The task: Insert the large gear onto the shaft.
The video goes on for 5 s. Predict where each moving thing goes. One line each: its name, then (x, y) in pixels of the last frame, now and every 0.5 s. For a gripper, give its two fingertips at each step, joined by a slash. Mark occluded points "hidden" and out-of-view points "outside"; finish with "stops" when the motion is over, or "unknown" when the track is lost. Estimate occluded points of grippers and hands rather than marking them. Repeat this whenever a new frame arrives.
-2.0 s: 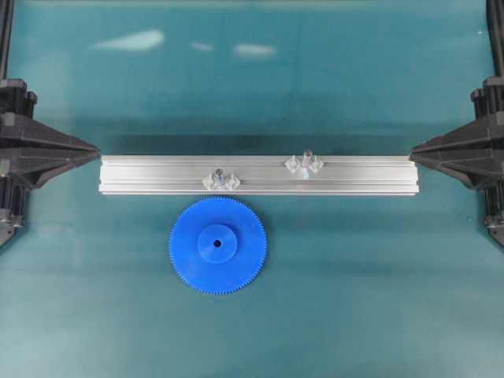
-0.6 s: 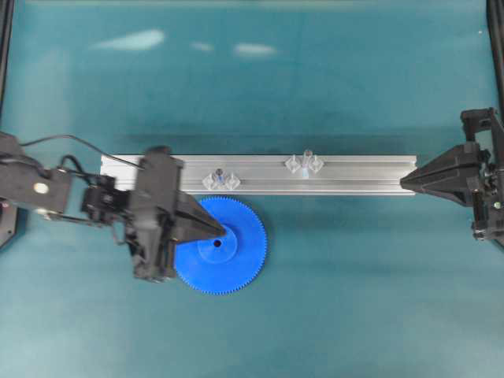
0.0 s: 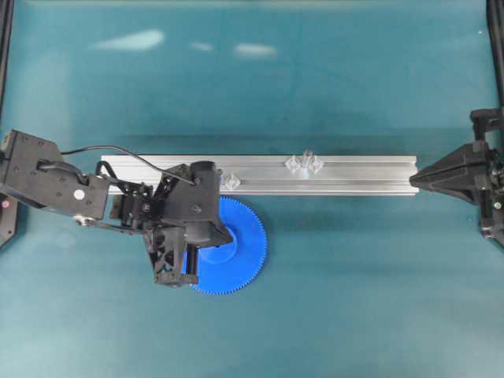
left gripper: (232, 238)/(232, 242) (224, 235)/(223, 243) (219, 224)/(217, 255) (220, 222)/(217, 258) (220, 221)/(217, 260) (220, 220)/(217, 262) (220, 219)/(216, 266) stops

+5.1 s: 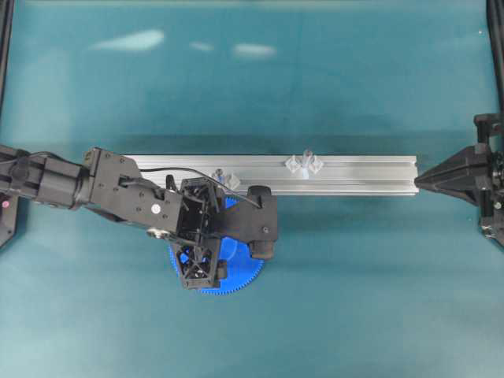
large blue gear: (217, 245) (217, 245) (216, 245) (220, 243) (236, 224) (260, 192) (284, 173) (307, 154) (313, 148) (314, 146) (314, 144)
left gripper: (219, 220)/(214, 266) (219, 223)/(214, 264) (218, 225)/(213, 263) (222, 222)/(216, 261) (239, 202)/(232, 242) (262, 169)/(257, 210) (285, 151)/(282, 191) (308, 132)/(308, 171) (314, 127)/(314, 165) (314, 125)/(315, 163) (314, 123)/(316, 161)

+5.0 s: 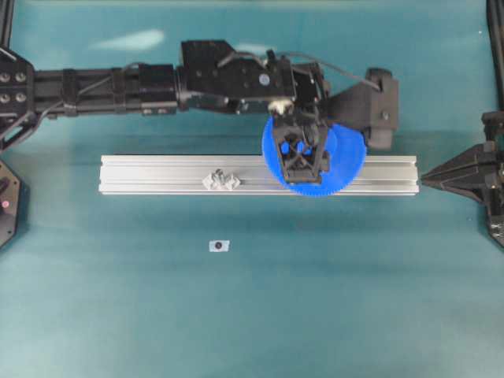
large blue gear: (314, 144) (312, 155) (308, 150) (309, 150) (309, 150) (309, 150) (309, 150) (309, 150) (309, 150) (308, 152) (307, 155)
left gripper: (314, 123)/(316, 161) (314, 133)/(313, 172) (309, 128)/(310, 167) (309, 128)/(310, 166) (310, 127)/(311, 166) (310, 125)/(311, 167) (310, 122)/(312, 169) (312, 120)/(314, 171) (314, 128)/(315, 181) (306, 130)/(309, 183) (295, 130)/(301, 183)

